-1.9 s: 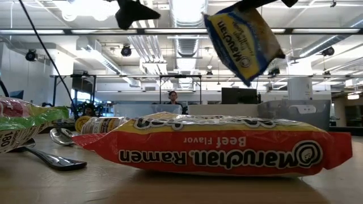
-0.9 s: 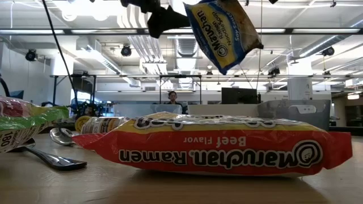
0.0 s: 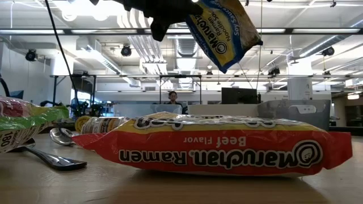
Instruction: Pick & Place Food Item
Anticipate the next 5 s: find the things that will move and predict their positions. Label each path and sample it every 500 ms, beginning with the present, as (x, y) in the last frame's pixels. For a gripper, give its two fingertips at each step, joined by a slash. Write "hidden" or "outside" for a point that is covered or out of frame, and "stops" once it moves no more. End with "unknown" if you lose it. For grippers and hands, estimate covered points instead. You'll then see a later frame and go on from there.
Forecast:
blue and yellow ramen packet: (222, 29) (219, 30) (195, 41) (164, 62) (144, 82) (136, 99) (131, 106) (129, 109) stops
robot's left gripper: (200, 15)/(200, 11) (199, 13)/(199, 13) (181, 24)/(181, 24) (154, 46)/(154, 46) (138, 68)/(138, 68) (130, 89)/(130, 89) (127, 96)/(127, 96) (125, 98)/(125, 98) (121, 100)/(127, 100) (119, 96)/(127, 96) (106, 89)/(115, 89)
robot's right gripper: outside outside outside outside/(223, 3) (238, 33)/(246, 37) (241, 34)/(249, 39) (241, 35)/(249, 39) (241, 35)/(249, 40) (241, 35)/(249, 40) (242, 37)/(250, 41) (243, 38)/(251, 42)

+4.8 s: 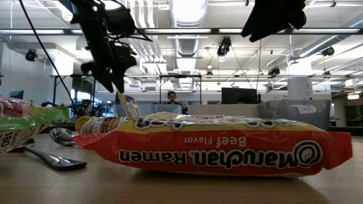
robot's left gripper: (112, 91)/(122, 92) (105, 81)/(113, 77) (102, 68)/(107, 61) (94, 74)/(96, 65) (94, 73)/(96, 65) (100, 69)/(103, 60) (101, 69)/(103, 59) (104, 66)/(105, 57) stops
robot's right gripper: (242, 37)/(250, 42) (243, 39)/(251, 44) (245, 40)/(253, 47) (257, 46)/(266, 58) outside outside outside outside outside outside outside

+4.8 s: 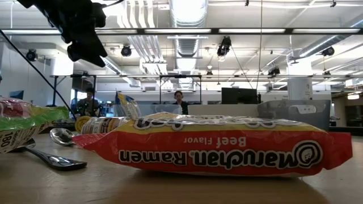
spoon with teal handle: hidden (315, 29) (262, 45) (237, 66) (228, 90) hidden hidden hidden hidden hidden hidden
robot's right gripper: outside (339, 36)/(339, 36) (251, 44)/(252, 44) (225, 72)/(225, 72) (221, 94)/(221, 93) (224, 114)/(225, 113) (226, 122)/(227, 122) (226, 123)/(226, 123) (224, 124)/(227, 122) (217, 113)/(222, 113) (216, 91)/(222, 92)

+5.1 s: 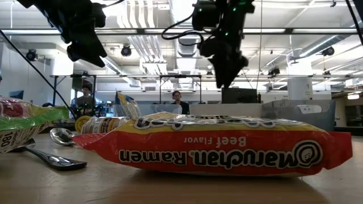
robot's right gripper: (220, 88)/(226, 89) (251, 80)/(255, 78) (272, 114)/(269, 106) (267, 136)/(261, 126) (263, 140)/(257, 128) (256, 140)/(252, 129) (251, 140)/(248, 129) (250, 142)/(248, 134) (251, 141)/(251, 141) (250, 139)/(250, 139) (249, 116)/(249, 116)

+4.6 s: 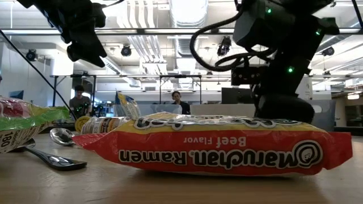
orange snack packet: hidden hidden hidden hidden hidden hidden hidden hidden (251, 114) (235, 91) (205, 61)
robot's left gripper: (104, 66)/(105, 57) (104, 66)/(105, 57) (104, 66)/(105, 57) (104, 66)/(105, 57) (104, 66)/(105, 57) (104, 66)/(105, 57) (104, 66)/(105, 57) (104, 66)/(105, 57) (104, 66)/(105, 57) (104, 66)/(105, 57) (124, 47)/(122, 39)
robot's right gripper: (253, 137)/(253, 136) (248, 108)/(248, 108) (251, 84)/(251, 84) (257, 96)/(257, 95) (250, 110)/(256, 109) (246, 120)/(265, 119) (253, 140)/(278, 139) (261, 142)/(273, 142) (264, 135)/(264, 135) (260, 95)/(260, 95) (226, 63)/(226, 63)

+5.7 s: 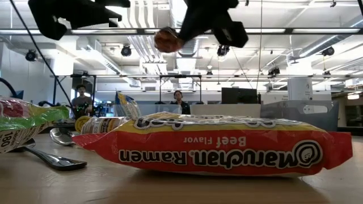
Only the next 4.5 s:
orange snack packet: (168, 40) (156, 26) (154, 22) (151, 24) (150, 31) (147, 27) (143, 15) (143, 8) (145, 3) (144, 1)
robot's left gripper: (130, 3)/(121, 17) (154, 10)/(144, 32) (160, 7)/(154, 23) (157, 16)/(156, 18) (152, 25)/(152, 26) (148, 30)/(148, 30) (154, 1)/(154, 1) outside outside outside
robot's right gripper: (181, 41)/(181, 41) (168, 25)/(169, 25) (165, 19)/(165, 19) (165, 18)/(165, 19) (161, 3)/(166, 18) outside/(181, 17) outside outside outside outside

